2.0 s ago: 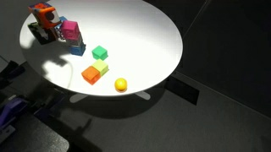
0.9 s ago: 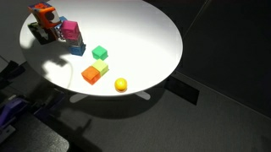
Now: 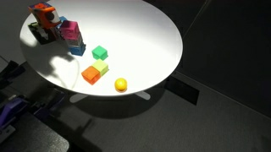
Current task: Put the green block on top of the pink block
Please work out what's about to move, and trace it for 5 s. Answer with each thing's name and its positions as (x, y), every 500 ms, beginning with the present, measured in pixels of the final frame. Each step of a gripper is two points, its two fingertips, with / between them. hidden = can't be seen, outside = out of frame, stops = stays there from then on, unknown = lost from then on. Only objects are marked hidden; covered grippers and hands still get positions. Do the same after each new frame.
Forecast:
gripper: outside outside outside outside outside outside (94, 3)/outside (100, 18)/(81, 7) (104, 32)/(87, 22) (105, 40)/(88, 31) (106, 42)/(90, 34)

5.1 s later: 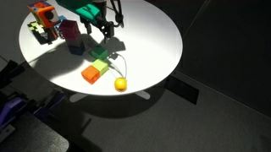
green block: (100, 53) (100, 53) (100, 53) (100, 53) (100, 53) (100, 52) (100, 50) (100, 44) (96, 33) (88, 23) (79, 16)
gripper: (106, 42)/(90, 34) (106, 43)/(91, 34) (106, 46)/(91, 38) (106, 50)/(92, 42) (108, 51)/(94, 44) (106, 53)/(97, 49) (106, 50)/(98, 46) (106, 44)/(97, 40) (104, 33)/(94, 28) (97, 22)/(85, 18) (88, 15)/(74, 12)

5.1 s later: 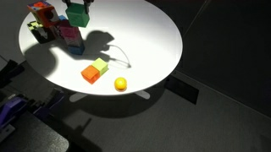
green block: (77, 15) (70, 16) (69, 16) (68, 16) (66, 16) (63, 14) (62, 14) (64, 15) (65, 16) stops
gripper: (87, 14)/(72, 12) (80, 14)/(65, 13) (78, 16)/(62, 15) (78, 16)/(62, 15) (76, 15)/(61, 14) (71, 12)/(56, 11) (70, 12)/(55, 11) (73, 13)/(59, 12) (73, 16)/(59, 15) (77, 14)/(53, 12) (76, 7)/(51, 6)

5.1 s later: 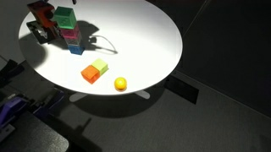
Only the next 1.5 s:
gripper: (74, 5)/(49, 3) (65, 4)/outside (49, 5)/outside (25, 2)/outside

